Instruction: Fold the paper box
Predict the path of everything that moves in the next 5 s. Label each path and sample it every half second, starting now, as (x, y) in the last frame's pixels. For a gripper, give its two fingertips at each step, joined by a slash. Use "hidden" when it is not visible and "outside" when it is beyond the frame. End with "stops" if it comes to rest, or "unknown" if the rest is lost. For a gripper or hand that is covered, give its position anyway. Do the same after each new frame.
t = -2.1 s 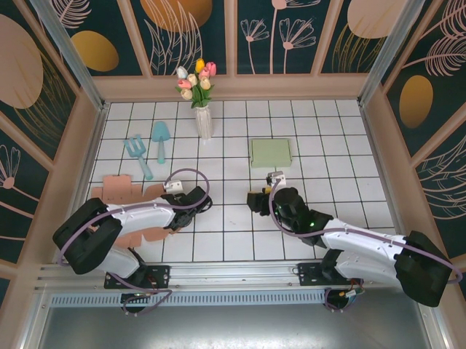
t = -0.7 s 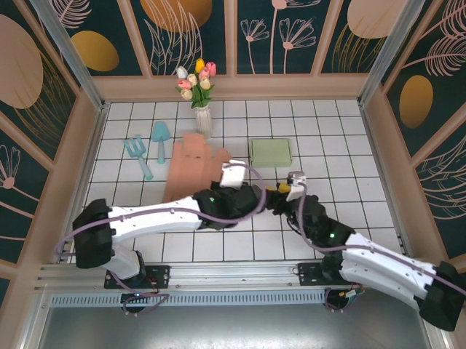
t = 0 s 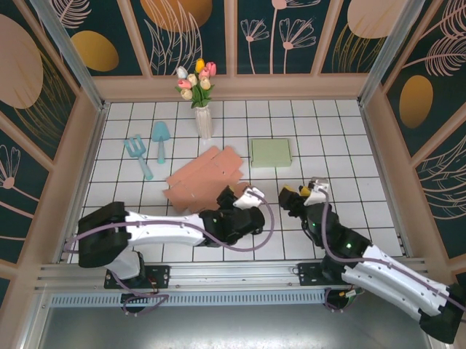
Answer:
salmon pink paper box: (214, 188) (214, 188) (214, 188) (220, 185) (224, 165) (232, 179) (233, 186) (233, 186) (234, 185) (236, 184) (242, 190)
robot's left gripper: (233, 189)/(249, 201) (161, 194)/(183, 187) (164, 207)/(181, 197) (178, 192)/(179, 192) (186, 162)/(186, 162) (196, 174)/(196, 174) (194, 177)/(195, 178) (194, 176)/(194, 177) (193, 176)/(194, 176) (188, 171)/(193, 174) (191, 158)/(194, 159)
robot's right gripper: (285, 186)/(300, 187) (267, 188)/(283, 186) (258, 194)/(273, 191) (251, 190)/(267, 186) (226, 153)/(239, 140) (247, 156)/(250, 136) (254, 162)/(254, 142) (256, 159)/(256, 146) (257, 160)/(257, 153) (260, 156)/(260, 156) (268, 158)/(268, 158)

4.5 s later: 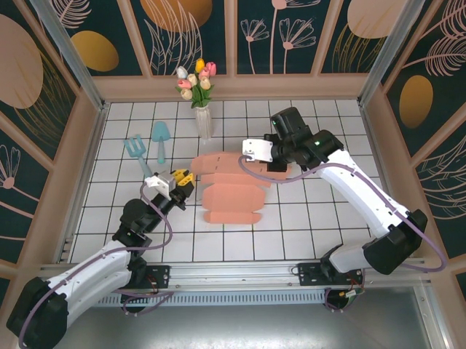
salmon pink paper box: (236, 184) (242, 190) (248, 195) (249, 194) (246, 192) stops
robot's left gripper: (188, 171)/(193, 174) (192, 158)/(195, 159) (206, 169)/(208, 169) (217, 167)/(219, 167) (228, 165)/(229, 165) (208, 172)/(210, 172) (208, 185)/(213, 184) (203, 180)/(207, 179) (216, 192)/(219, 192) (207, 177)/(211, 177) (209, 180)/(213, 180)
robot's right gripper: (261, 156)/(261, 156) (268, 158)/(268, 158) (267, 170)/(267, 169) (268, 167)/(268, 167) (264, 168)/(264, 168) (264, 163)/(264, 163) (267, 171)/(267, 171) stops

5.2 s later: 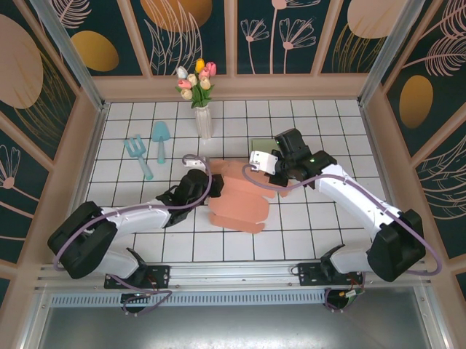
salmon pink paper box: (242, 193) (242, 208) (245, 219) (241, 215) (240, 214) (244, 218) stops
robot's left gripper: (217, 177)/(221, 177) (200, 185)/(204, 184) (171, 196)/(178, 194) (177, 198)/(185, 198) (178, 198)/(186, 197) (193, 205)/(201, 206) (198, 203)/(206, 205) (191, 202)/(200, 203) (170, 197)/(177, 194) (185, 213)/(192, 212) (195, 207)/(202, 207)
robot's right gripper: (266, 170)/(266, 170) (262, 176)/(262, 176) (256, 187)/(256, 187) (246, 177)/(246, 177) (249, 186)/(249, 186) stops

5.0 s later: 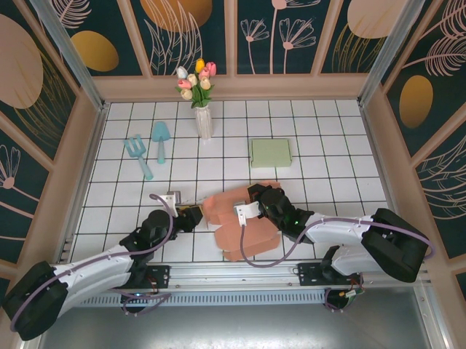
robot's left gripper: (195, 207)/(202, 207) (206, 221)/(213, 222) (208, 217)/(215, 218) (207, 217)/(214, 219) (212, 223)/(219, 225) (211, 217)/(219, 220) (210, 216)/(219, 220) (206, 212)/(216, 215) (205, 212)/(215, 215) (205, 211)/(215, 214) (204, 206)/(217, 210)

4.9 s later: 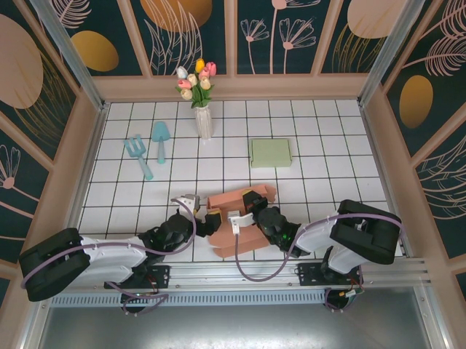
robot's left gripper: (200, 206)/(219, 212) (204, 206)/(216, 210) (210, 204)/(218, 206) (209, 198)/(211, 198) (207, 196)/(211, 196) (205, 197)/(212, 196) (204, 197)/(211, 197) (203, 195)/(211, 194) (196, 198)/(210, 198) (199, 199)/(211, 200) (208, 195)/(209, 195)

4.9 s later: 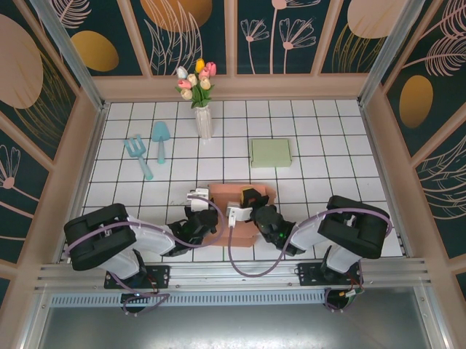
salmon pink paper box: (234, 213) (230, 211) (225, 209) (222, 210) (222, 211) (224, 212) (225, 211) (226, 211) (226, 212) (220, 211) (214, 211)
robot's left gripper: (208, 195)/(208, 196) (205, 194)/(206, 194) (196, 194)/(197, 194) (194, 196)/(194, 196) (194, 199)/(195, 199) (198, 198)/(199, 198) (197, 199)/(198, 198) (197, 198)/(198, 198) (201, 197)/(202, 197) (189, 196)/(190, 196) (179, 196)/(180, 196)
robot's right gripper: (244, 189)/(244, 189) (244, 198)/(246, 191) (254, 182)/(257, 180) (249, 183)/(250, 182) (250, 181)/(252, 181) (243, 186)/(244, 185) (257, 190)/(259, 190) (259, 194)/(260, 193) (244, 197)/(246, 196) (253, 189)/(265, 184) (263, 180)/(275, 168)

